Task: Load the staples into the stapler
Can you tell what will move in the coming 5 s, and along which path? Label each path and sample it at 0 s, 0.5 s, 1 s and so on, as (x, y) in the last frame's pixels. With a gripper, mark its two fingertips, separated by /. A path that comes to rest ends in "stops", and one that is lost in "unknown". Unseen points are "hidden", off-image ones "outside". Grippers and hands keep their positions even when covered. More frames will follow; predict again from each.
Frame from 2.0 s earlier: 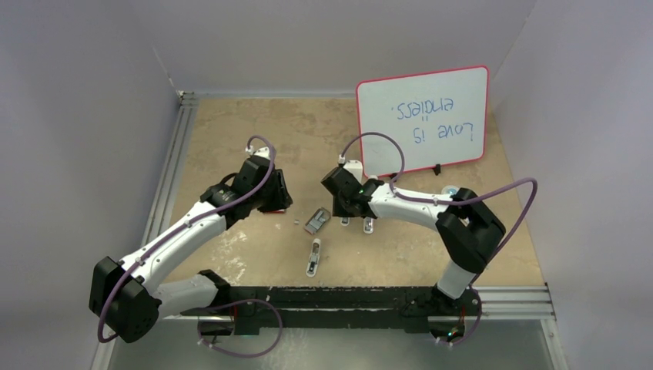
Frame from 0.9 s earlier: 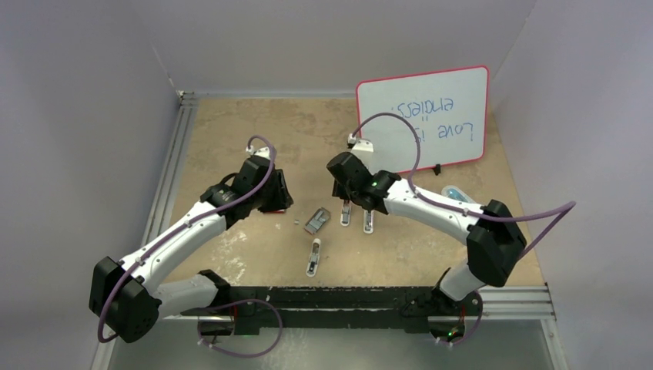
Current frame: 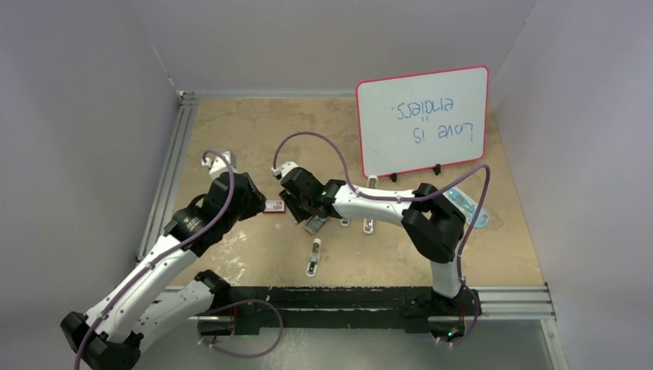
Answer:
robot's left gripper: (253, 201)/(263, 197) (241, 198)/(252, 193) (241, 198)/(252, 193) (242, 198)/(252, 193) (243, 198)/(253, 193) (244, 199)/(255, 194) (258, 207)/(272, 202) (284, 210)/(300, 202) (288, 214)/(301, 209) (283, 208)/(294, 203) (284, 209)/(295, 205)
robot's right gripper: (296, 213)/(304, 207) (293, 222)/(297, 212) (292, 225)/(294, 220) (292, 227)/(295, 219) (296, 224)/(299, 219) (294, 222)/(295, 221) (303, 211)/(303, 211) (308, 186)/(312, 183) (317, 213)/(320, 211) stops

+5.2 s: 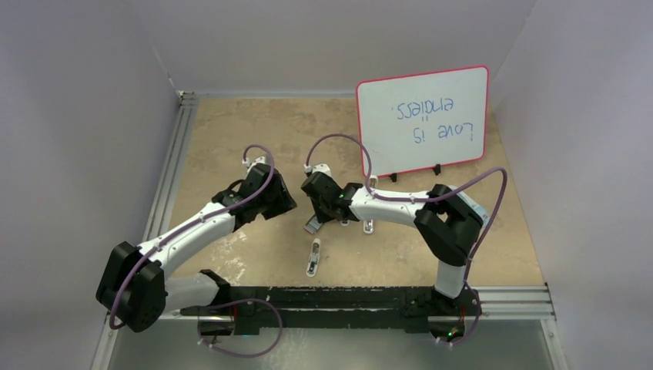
robot's left gripper: (284, 209)/(295, 204) (284, 209)/(295, 204) (283, 210)/(294, 206) (284, 209)/(294, 205) (284, 210)/(294, 205) (284, 210)/(294, 205) (283, 211)/(294, 207) (284, 211)/(295, 207) (277, 206)/(288, 202) (266, 191)/(277, 187) (267, 191)/(278, 188)
robot's right gripper: (321, 215)/(324, 213) (326, 213)/(328, 212) (322, 213)/(322, 213) (321, 211)/(326, 209) (326, 210)/(331, 209) (325, 208)/(329, 207) (326, 207)/(328, 207) (329, 203)/(330, 203) (339, 237)/(340, 237) (361, 258)/(362, 257) (364, 258)/(369, 257)

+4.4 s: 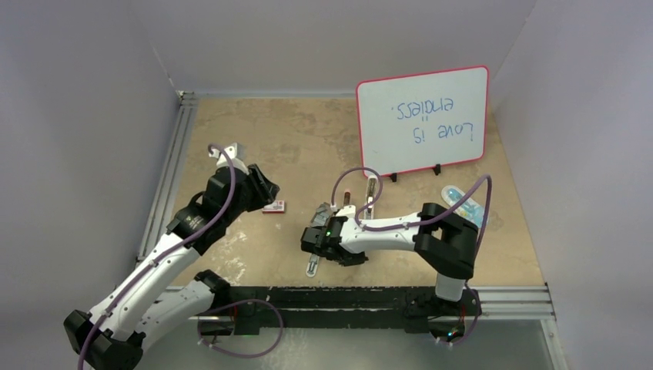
robot's left gripper: (266, 190)/(277, 187) (267, 191)/(278, 188) (269, 193)/(282, 190) (329, 225)/(342, 231) (370, 253)/(378, 264) (370, 255)/(379, 267) (365, 263)/(370, 269) (365, 265)/(372, 271) (365, 263)/(371, 269) (367, 262)/(370, 265) (352, 250)/(355, 251)
robot's right gripper: (360, 257)/(361, 257) (364, 258)/(368, 257) (344, 245)/(352, 245) (383, 215)/(388, 219) (398, 213)/(402, 218) (399, 211)/(403, 216) (400, 211)/(403, 216) (400, 211)/(403, 214) (401, 211)/(403, 214) (401, 211)/(403, 214) (396, 206)/(399, 208)

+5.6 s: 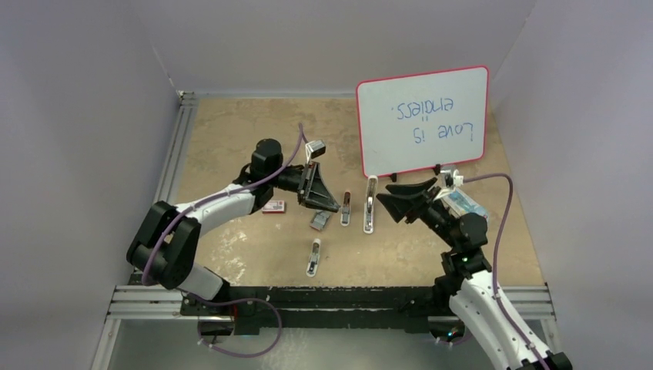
robot's left gripper: (338, 208)/(338, 207) (334, 208)/(334, 206) (333, 208)/(333, 206) (334, 207)/(334, 205) (334, 206)/(334, 204) (334, 206)/(334, 202) (331, 210)/(332, 203) (307, 184)/(315, 182) (287, 192)/(298, 192) stops
robot's right gripper: (377, 193)/(385, 186) (344, 205)/(352, 191) (331, 211)/(339, 195) (331, 209)/(338, 195) (331, 207)/(335, 200) (333, 205)/(334, 202) (338, 205)/(340, 203) (342, 217)/(343, 217) (359, 244)/(362, 244) (365, 258)/(368, 258) (362, 259)/(368, 259)

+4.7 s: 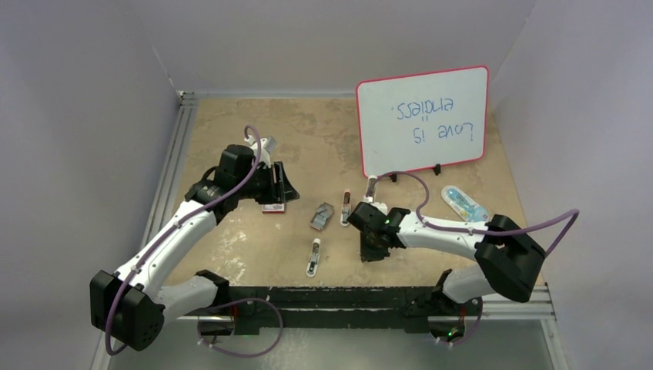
robot's left gripper: (287, 196)/(298, 195) (287, 196)/(298, 195) (287, 197)/(298, 196) (287, 197)/(298, 197) (287, 198)/(298, 197) (287, 198)/(298, 197) (287, 198)/(298, 197) (286, 205)/(298, 204) (295, 250)/(301, 248) (301, 272)/(304, 271) (314, 267)/(317, 266)
robot's right gripper: (364, 259)/(366, 259) (360, 257)/(369, 257) (362, 257)/(369, 256) (364, 254)/(374, 255) (364, 252)/(371, 255) (367, 254)/(374, 257) (370, 256)/(373, 257) (366, 249)/(368, 250) (353, 236)/(355, 237) (347, 229)/(350, 229) (342, 229)/(345, 229)

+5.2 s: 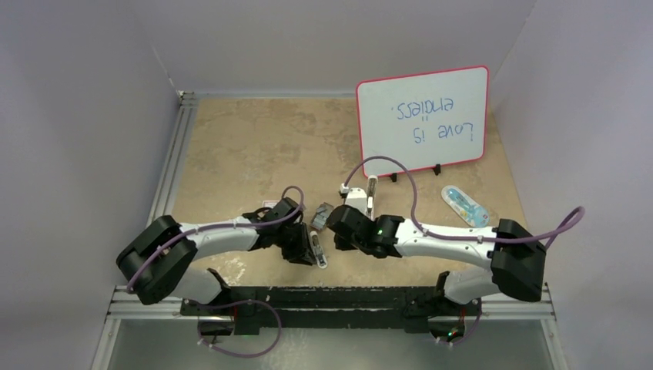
robot's left gripper: (312, 262)/(315, 261) (287, 218)/(292, 216) (271, 207)/(278, 205) stops
robot's right gripper: (336, 238)/(339, 238) (318, 253)/(320, 252) (319, 253)/(321, 252) (318, 252)/(319, 251) (318, 252)/(320, 251) (318, 252)/(320, 251) (317, 251)/(319, 250) (318, 252)/(319, 251) (318, 253)/(319, 252) (317, 257)/(323, 253) (311, 253)/(316, 249)

